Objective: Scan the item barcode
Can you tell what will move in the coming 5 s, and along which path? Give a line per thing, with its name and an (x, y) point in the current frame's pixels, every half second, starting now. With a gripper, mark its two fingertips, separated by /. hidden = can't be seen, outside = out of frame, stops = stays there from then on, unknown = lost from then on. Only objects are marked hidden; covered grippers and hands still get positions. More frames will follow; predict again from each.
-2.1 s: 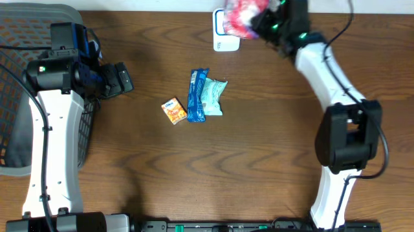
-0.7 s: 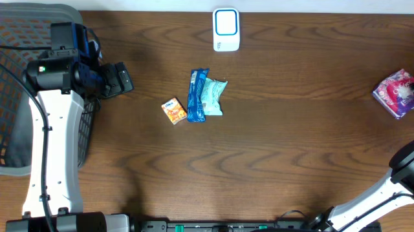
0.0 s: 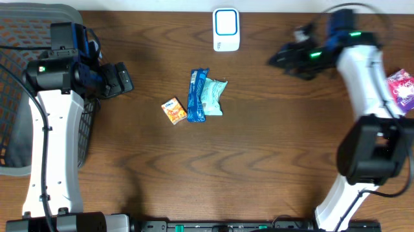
mint green packet: (212, 97) (212, 97) (212, 96) (219, 94) (254, 85) (268, 85) (256, 99) (250, 109) (252, 108) (261, 101) (268, 96)
robot's right gripper: (262, 64)/(278, 72) (215, 90)/(228, 94) (206, 96)/(222, 100) (215, 99)/(215, 99) (260, 86)/(260, 86) (279, 96)/(279, 96) (240, 109)/(254, 105) (240, 99)/(260, 95) (250, 100)/(268, 106) (246, 108)/(246, 108) (277, 90)/(277, 90)

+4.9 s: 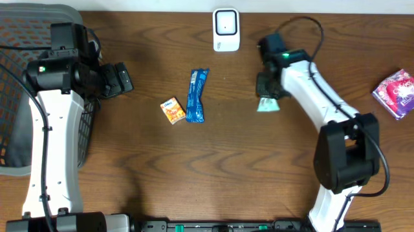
mint green packet: (268, 96) hidden (268, 106) (268, 106) (264, 107) (252, 110) (239, 93) (240, 96) (239, 99) (232, 100) (228, 72)
robot's right gripper: (272, 92)/(272, 92) (274, 104)/(277, 103) (234, 93)/(250, 88) (268, 86)/(282, 86) (265, 104)/(278, 106) (257, 109)/(257, 109) (247, 92)/(247, 92) (246, 99)/(247, 101) (240, 89)/(254, 108) (232, 95)/(239, 100) (233, 77)/(233, 77)

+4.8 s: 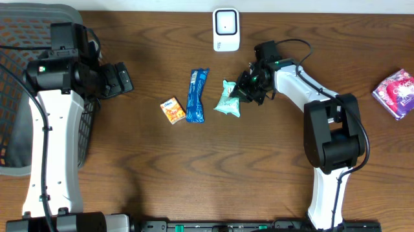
mint green packet: (228, 99) (226, 31) (228, 15) (233, 18) (267, 26) (341, 43) (366, 82) stops
robot's right gripper: (233, 95)/(233, 95) (230, 28)/(230, 28) (237, 8)/(237, 9) (240, 9)/(240, 9) (245, 20)/(245, 20) (366, 44)/(366, 45) (366, 62)/(383, 75) (350, 43)/(371, 61) (255, 61)/(280, 67) (197, 89)/(216, 92) (192, 105)/(194, 105)

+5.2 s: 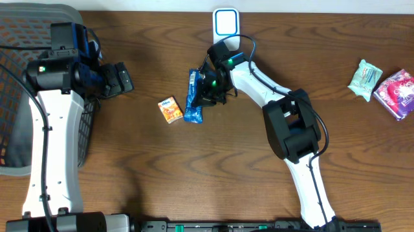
blue Oreo pack: (194, 96) (246, 79) (241, 81) hidden (236, 101) (235, 95) (229, 65) (223, 35) (224, 24) (246, 36) (319, 57)
robot's right gripper: (194, 105)/(194, 105) (249, 81)/(249, 81) (257, 95)/(257, 95) (231, 106)/(247, 99) (233, 81)/(251, 78) (230, 101)/(238, 102) (221, 97)/(221, 97) (214, 30)/(214, 30) (220, 12)/(220, 12) (233, 26)/(233, 26) (351, 45)/(351, 45)

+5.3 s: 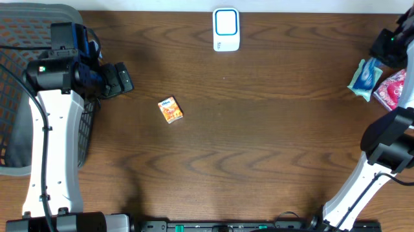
blue Oreo pack: (369, 71) (370, 86) stops
small orange tissue pack: (170, 110) (170, 110) (170, 110) (171, 109) (178, 107) (182, 105) (182, 105) (187, 105) (212, 99) (229, 93) (232, 93)
robot's right gripper: (372, 51)/(382, 57) (315, 49)/(331, 58) (205, 73)/(225, 74) (170, 108)/(183, 106) (180, 111)/(183, 110) (208, 106)/(212, 106) (183, 88)/(198, 87) (176, 108)/(189, 107) (214, 103)/(229, 101) (228, 101)/(242, 98) (230, 86)/(250, 81)

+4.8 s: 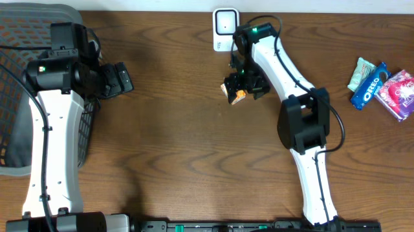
small orange tissue pack: (233, 92) (230, 93) (227, 95) (219, 98) (220, 99) (220, 100) (213, 101) (206, 102) (200, 104) (201, 109) (213, 83)
robot's right gripper: (230, 101)/(253, 97) (229, 85)/(242, 82) (229, 92)/(232, 91) (222, 97)/(222, 97) (219, 82)/(219, 82) (230, 101)/(232, 102) (225, 99)/(234, 102) (218, 105)/(218, 105) (200, 101)/(200, 101) (202, 109)/(202, 109) (216, 78)/(216, 78)

